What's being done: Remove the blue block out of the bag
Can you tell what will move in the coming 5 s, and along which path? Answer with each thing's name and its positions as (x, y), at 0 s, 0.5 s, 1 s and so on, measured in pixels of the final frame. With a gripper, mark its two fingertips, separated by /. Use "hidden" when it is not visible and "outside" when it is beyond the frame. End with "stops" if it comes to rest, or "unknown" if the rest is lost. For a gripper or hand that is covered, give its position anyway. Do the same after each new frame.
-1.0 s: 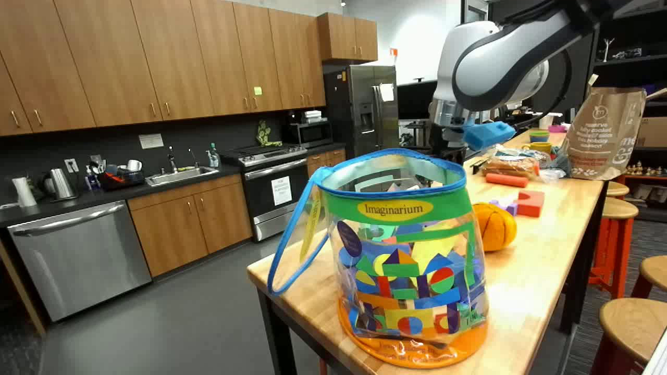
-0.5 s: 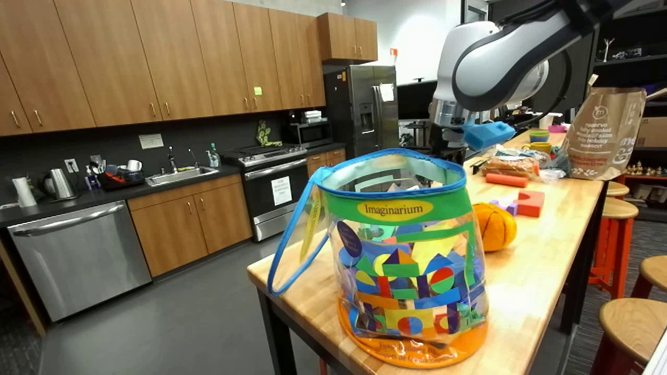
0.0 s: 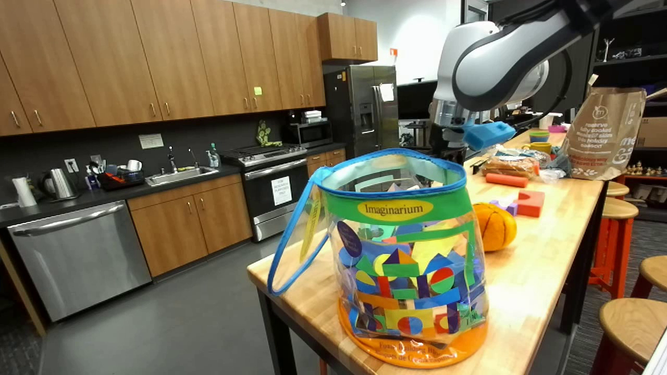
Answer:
gripper: (446, 188)/(425, 198) (452, 183)/(431, 194) (463, 149)/(443, 161) (439, 96)/(419, 110) (396, 108)/(380, 125) (395, 143)/(385, 161) (393, 166)/(385, 184) (404, 170)/(398, 189) (404, 166)/(397, 183) (403, 169)/(397, 186) (405, 195)/(398, 214)

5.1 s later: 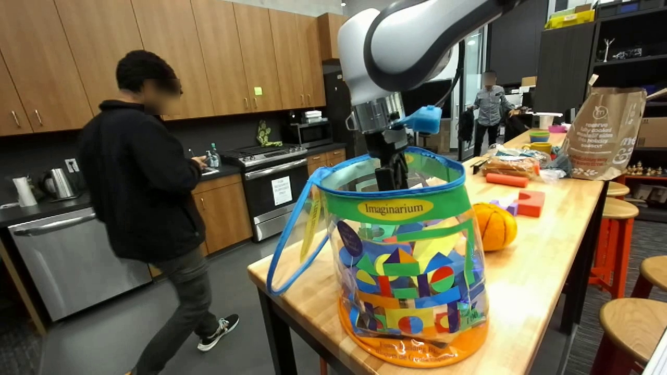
blue block: hidden hidden hidden hidden hidden hidden hidden hidden hidden (395, 161) (402, 110)
gripper: (405, 198)/(399, 217) (416, 201)/(411, 219) (421, 200)/(418, 216) (413, 214)/(411, 229) (411, 220)/(408, 235) (410, 220)/(407, 235) (408, 222)/(407, 232) (404, 218)/(402, 225) (401, 194)/(399, 200) (403, 145)/(401, 150) (411, 91)/(408, 96)

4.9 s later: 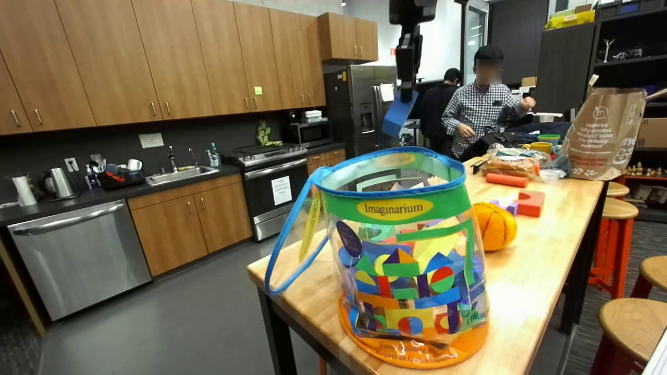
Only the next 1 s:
blue block: (399, 113) (421, 97) (447, 124)
gripper: (409, 97)/(407, 102) (434, 81)/(428, 86) (460, 112)/(452, 116)

